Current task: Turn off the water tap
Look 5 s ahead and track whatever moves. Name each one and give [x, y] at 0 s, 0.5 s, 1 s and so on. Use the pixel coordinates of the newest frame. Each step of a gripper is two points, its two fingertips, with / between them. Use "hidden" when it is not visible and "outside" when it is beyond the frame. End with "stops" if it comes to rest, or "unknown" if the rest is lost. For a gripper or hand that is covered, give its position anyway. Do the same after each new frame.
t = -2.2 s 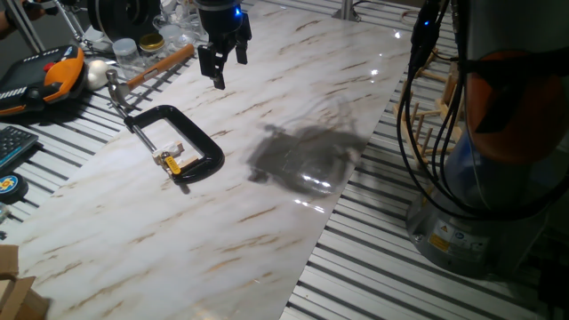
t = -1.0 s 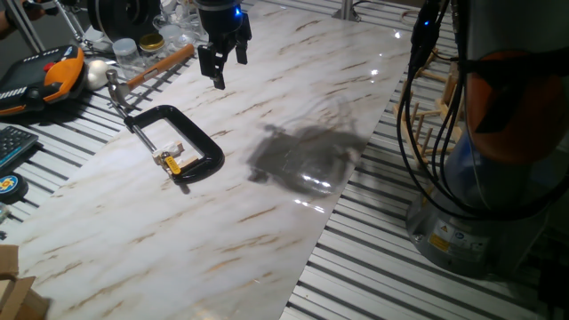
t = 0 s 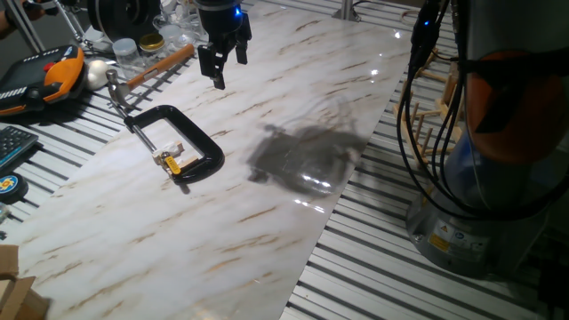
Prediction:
gripper: [220, 88]/[241, 65] [223, 87]/[239, 70] [228, 85]/[235, 77] [230, 85]/[230, 85] [227, 96]/[227, 96] [223, 103]/[223, 103] [219, 115]/[219, 115] [216, 124]/[216, 124] [213, 129]/[213, 129] [209, 133]/[209, 133] [209, 135]/[209, 135]

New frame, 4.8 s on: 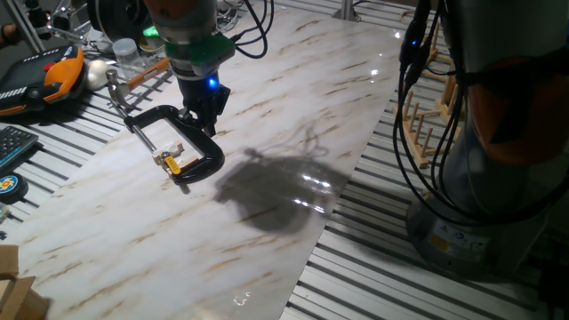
gripper: [209, 134]/[209, 134] [208, 135]/[208, 135] [207, 134]/[207, 134] [206, 134]/[206, 134] [207, 134]/[207, 134] [207, 134]/[207, 134] [206, 138]/[206, 138] [205, 146]/[205, 146] [203, 150]/[203, 150] [199, 161]/[199, 161] [193, 166]/[193, 166]

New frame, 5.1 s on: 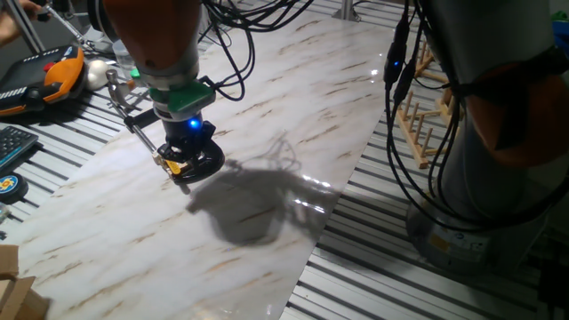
gripper: [193, 166]/[193, 166] [196, 162]/[196, 162] [196, 162]/[196, 162] [194, 165]/[194, 165] [192, 167]/[192, 167] [188, 170]/[188, 170] [186, 171]/[186, 171] [185, 172]/[185, 172] [184, 174]/[184, 174] stops

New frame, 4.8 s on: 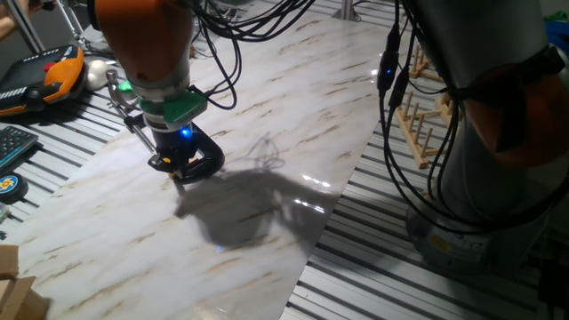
yellow tap handle: [168, 166] [166, 166] [164, 167] [162, 167] [161, 167] [161, 167] [160, 167] [159, 167] [156, 167] stops
gripper: [181, 175]/[181, 175] [178, 177]/[178, 177] [175, 177]/[175, 177] [172, 177]/[172, 177] [170, 179]/[170, 179] [169, 178]/[169, 178] [169, 177]/[169, 177] [166, 178]/[166, 178] [162, 178]/[162, 178] [159, 179]/[159, 179] [156, 178]/[156, 178]

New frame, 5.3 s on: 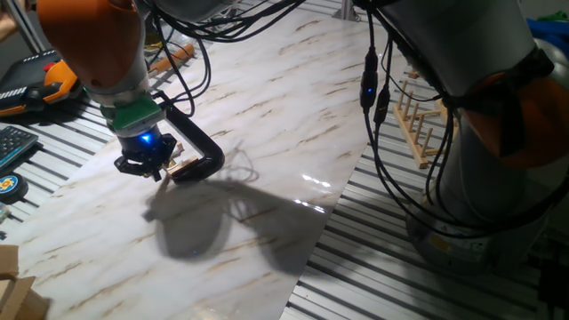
gripper: [155, 177]/[155, 177] [155, 177]/[155, 177] [156, 178]/[156, 178] [156, 178]/[156, 178] [153, 178]/[153, 178] [149, 179]/[149, 179] [146, 179]/[146, 179] [144, 179]/[144, 179] stops

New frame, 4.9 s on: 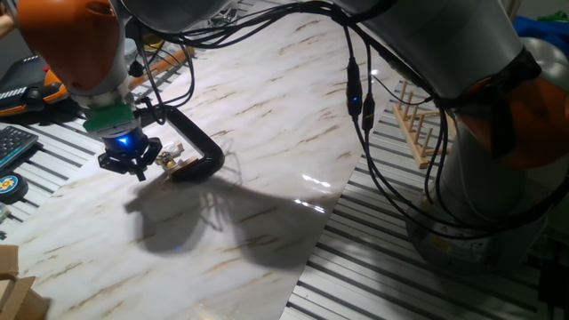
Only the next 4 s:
gripper: [141, 177]/[141, 177] [140, 177]/[140, 177] [140, 176]/[140, 176] [140, 176]/[140, 176] [142, 175]/[142, 175] [149, 170]/[149, 170] [158, 158]/[158, 158] [164, 151]/[164, 151] [169, 143]/[169, 143]

